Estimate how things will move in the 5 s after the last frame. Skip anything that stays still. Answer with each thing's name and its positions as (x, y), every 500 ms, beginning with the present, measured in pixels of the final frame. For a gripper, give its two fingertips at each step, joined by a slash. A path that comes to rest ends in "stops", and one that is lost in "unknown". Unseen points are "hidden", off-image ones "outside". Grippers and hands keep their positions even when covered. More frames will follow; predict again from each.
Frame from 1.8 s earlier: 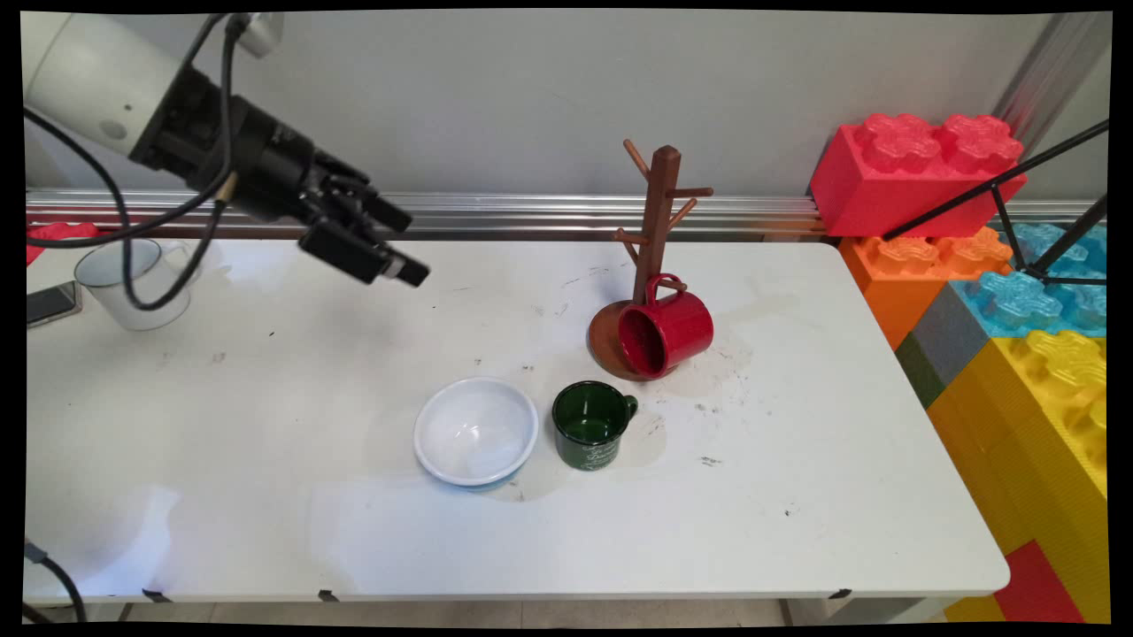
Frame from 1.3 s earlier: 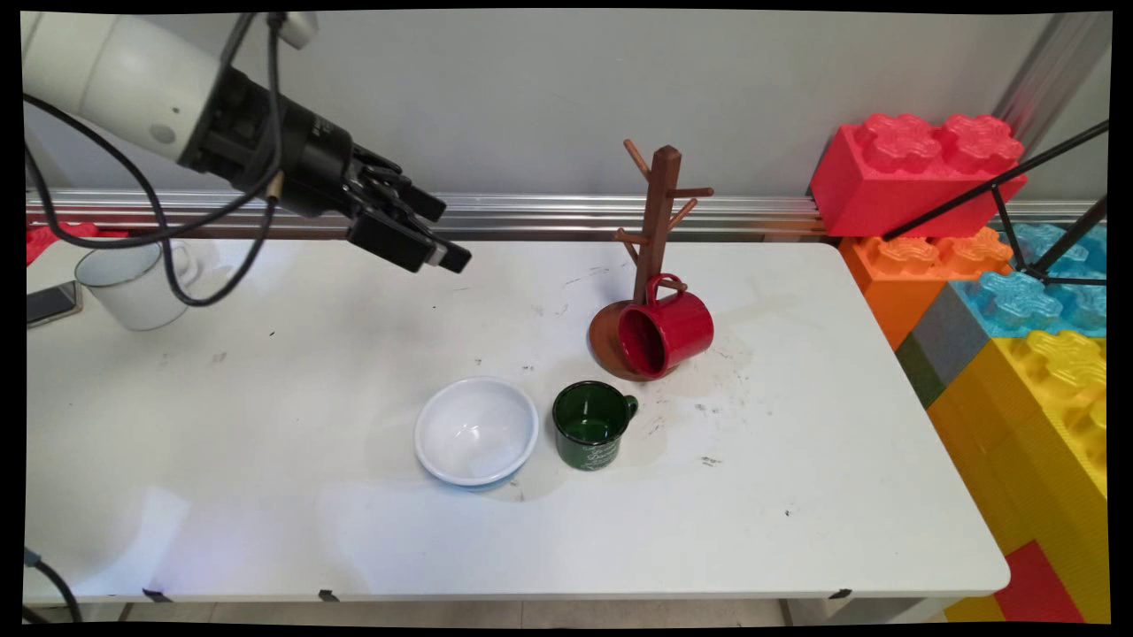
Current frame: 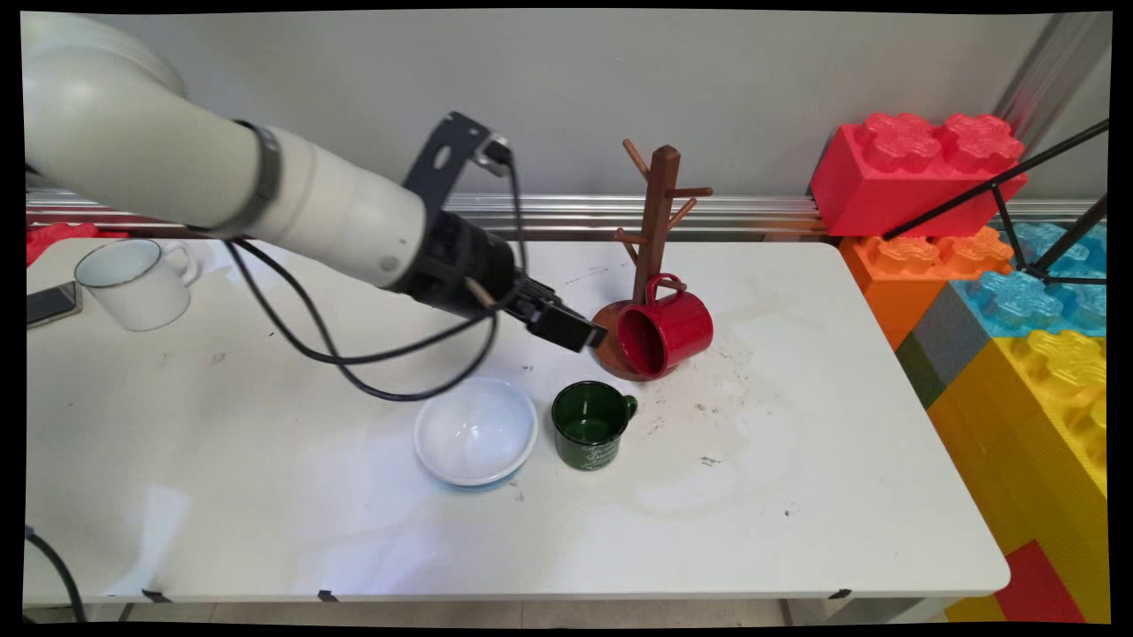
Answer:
black robot gripper: (600, 338)/(561, 301) (637, 351)/(598, 317) (659, 366)/(621, 327) (678, 371)/(639, 329) (692, 372)/(650, 328) (705, 373)/(660, 326) (711, 375)/(665, 326) (716, 372)/(670, 324) (718, 369)/(673, 325) (712, 362)/(679, 330) (696, 347)/(690, 335)

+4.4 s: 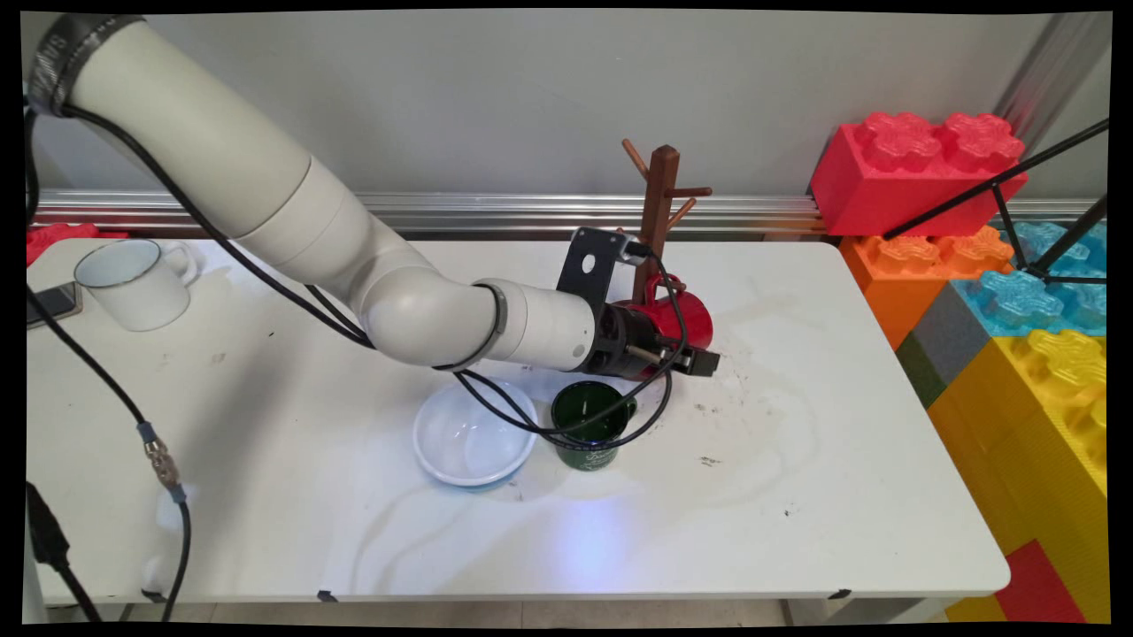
red mug: (666, 333) (679, 319) (676, 311) (673, 317) (682, 326) (703, 338) (724, 351) (738, 355) (739, 350) (732, 337) (715, 318)
black robot gripper: (715, 364)/(676, 329) (697, 350)/(690, 336) (694, 340)/(687, 329) (689, 340)/(684, 330) (699, 347)/(692, 336) (721, 356)/(714, 345) (742, 365)/(735, 354) (757, 372)/(751, 359) (756, 369)/(751, 356) (749, 356)/(745, 344) (735, 338)/(733, 326)

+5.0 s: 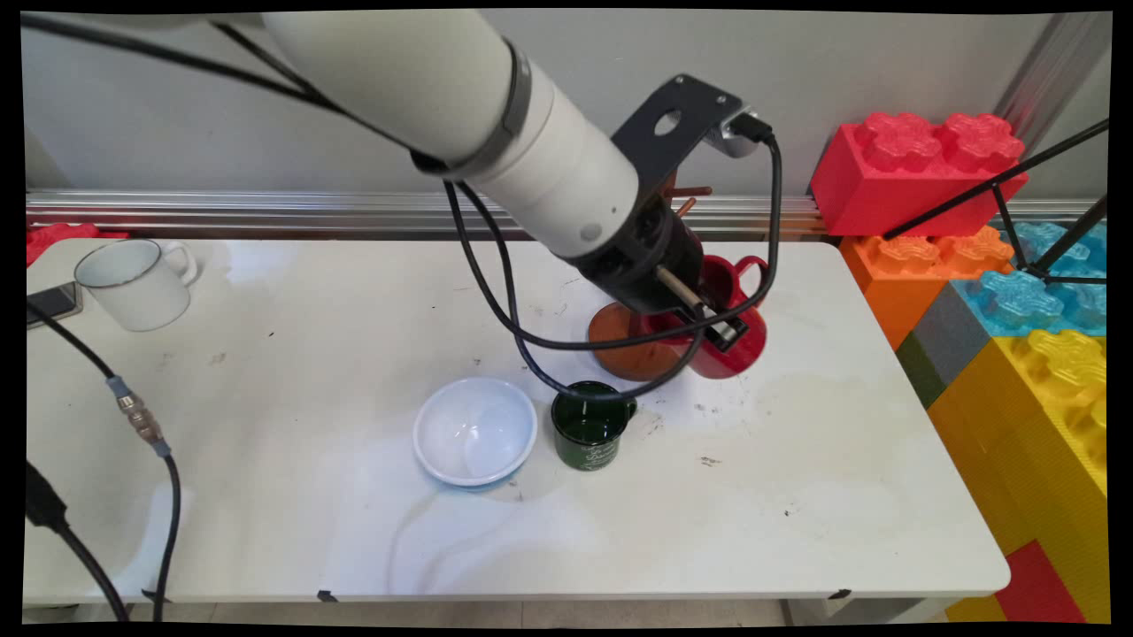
red mug: (715, 318) (640, 307) (542, 290) (482, 262) (465, 263) (460, 277) (475, 303) (486, 316) (491, 323) stops
black robot gripper: (735, 338)/(733, 326) (656, 328)/(656, 316) (536, 317)/(540, 304) (466, 290)/(472, 278) (448, 289)/(455, 278) (445, 302)/(451, 291) (463, 326)/(468, 315) (473, 338)/(478, 328) (478, 344)/(484, 334) stops

